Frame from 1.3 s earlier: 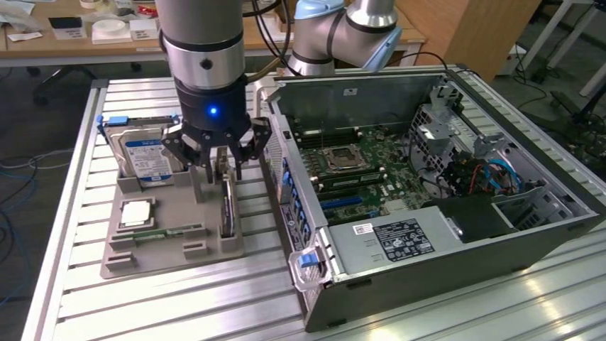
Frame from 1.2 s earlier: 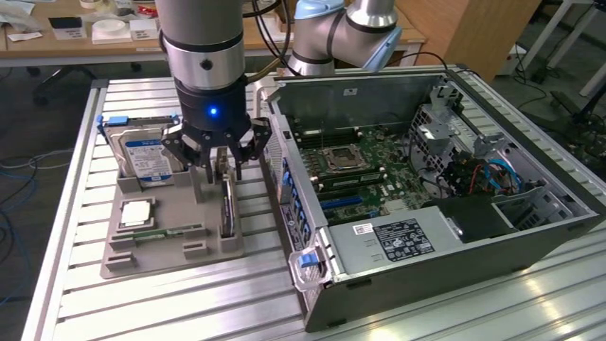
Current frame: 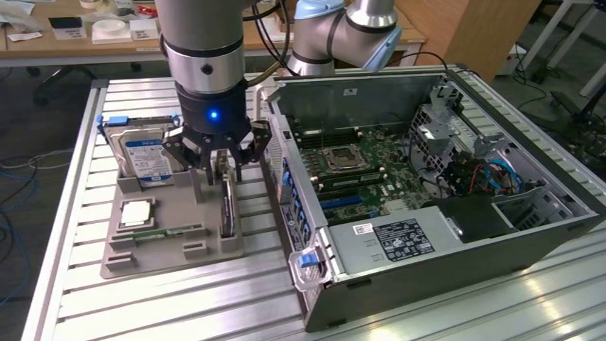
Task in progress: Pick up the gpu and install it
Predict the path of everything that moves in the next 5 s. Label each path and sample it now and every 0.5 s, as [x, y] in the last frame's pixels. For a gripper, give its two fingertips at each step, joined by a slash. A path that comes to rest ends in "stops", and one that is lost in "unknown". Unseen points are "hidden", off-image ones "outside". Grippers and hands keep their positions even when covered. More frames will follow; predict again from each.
gripper: [238, 179]/[212, 182] [238, 183]/[213, 185] [238, 185]/[213, 188] [238, 188]/[213, 191] [238, 191]/[214, 194] [239, 198]/[215, 200] stops

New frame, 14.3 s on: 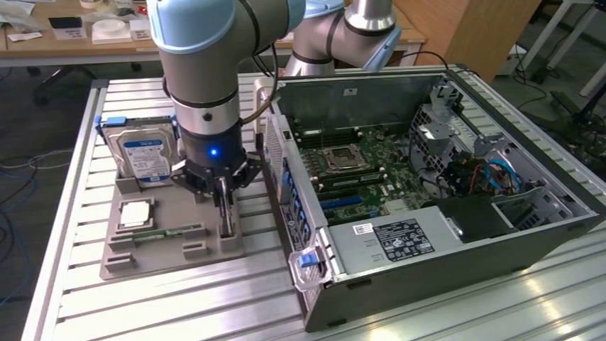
graphics card: [224, 193] [224, 192] [224, 190] [224, 189] [224, 187] [223, 184] [222, 180] [222, 176] [221, 172] [221, 167] [221, 162]
gripper: [229, 202]/[218, 203] [228, 199]/[218, 200] [228, 194]/[217, 195] [228, 193]/[217, 195] [228, 193]/[217, 194] [228, 191]/[217, 192] [227, 186]/[216, 188] [227, 182]/[216, 183] [226, 177]/[215, 178] [226, 172]/[215, 173] [226, 167]/[214, 168]

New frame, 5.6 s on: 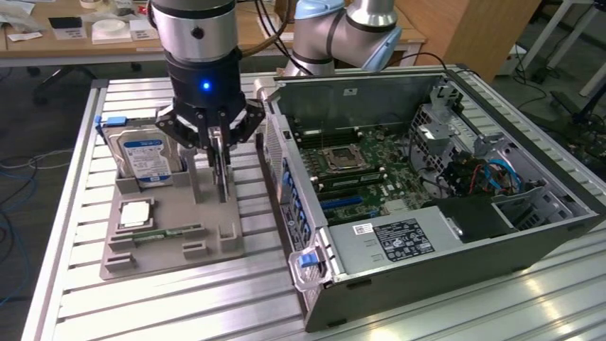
graphics card: [220, 157] [219, 154] [219, 150] [218, 147] [218, 144] [217, 140] [217, 136] [217, 132] [216, 129] stops
gripper: [225, 161]/[213, 162] [225, 157]/[213, 158] [225, 154]/[212, 156] [224, 152]/[212, 153] [224, 147]/[211, 148] [223, 142]/[211, 143] [223, 137]/[210, 138] [223, 133]/[210, 134] [222, 130]/[209, 131] stops

